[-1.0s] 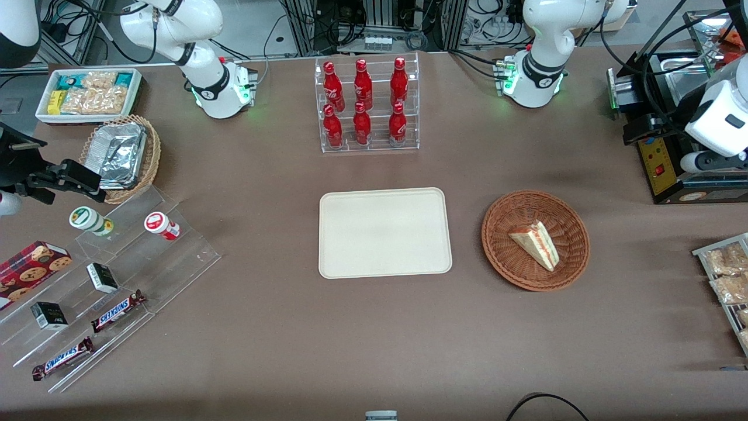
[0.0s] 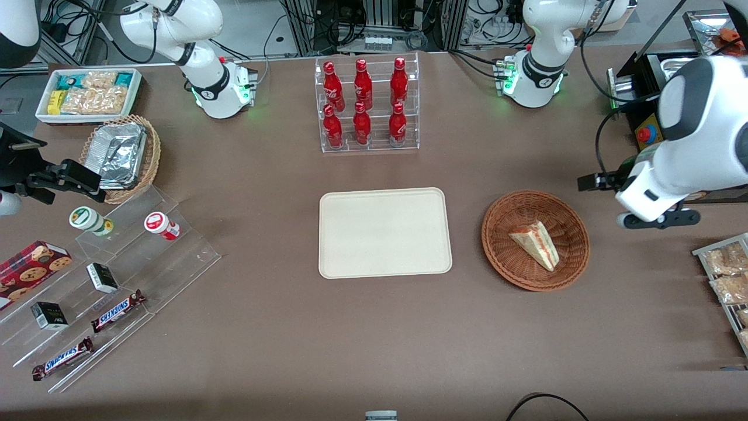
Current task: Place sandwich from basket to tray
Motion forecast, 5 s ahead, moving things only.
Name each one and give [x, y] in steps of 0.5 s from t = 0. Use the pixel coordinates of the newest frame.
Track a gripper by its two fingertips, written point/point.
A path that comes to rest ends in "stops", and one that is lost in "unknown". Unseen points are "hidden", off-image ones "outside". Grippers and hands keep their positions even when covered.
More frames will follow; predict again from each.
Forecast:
triangular sandwich: [536, 244] [536, 244] [536, 244] [536, 244] [536, 244] [538, 244] [537, 240] [484, 240] [432, 240] [395, 238] [390, 236]
gripper: [583, 187]/[624, 184] [555, 218]/[590, 212] [537, 235]/[563, 216] [533, 247]/[549, 221] [527, 248]/[543, 223] [529, 242]/[537, 229] [541, 232]/[546, 227] [482, 232]/[488, 228] [421, 229]/[429, 227] [388, 225]/[395, 223] [382, 225]/[392, 221]

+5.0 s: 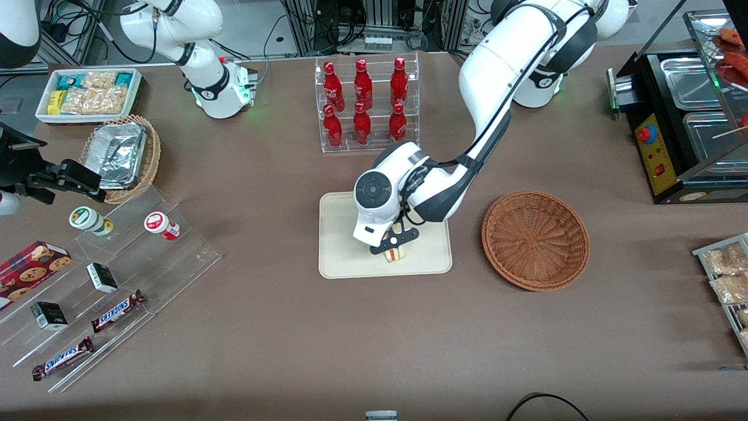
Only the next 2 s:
gripper: [381, 225]/[393, 221] [368, 231]/[397, 219] [397, 222]/[431, 210] [473, 226]/[511, 217] [545, 206]/[588, 200]

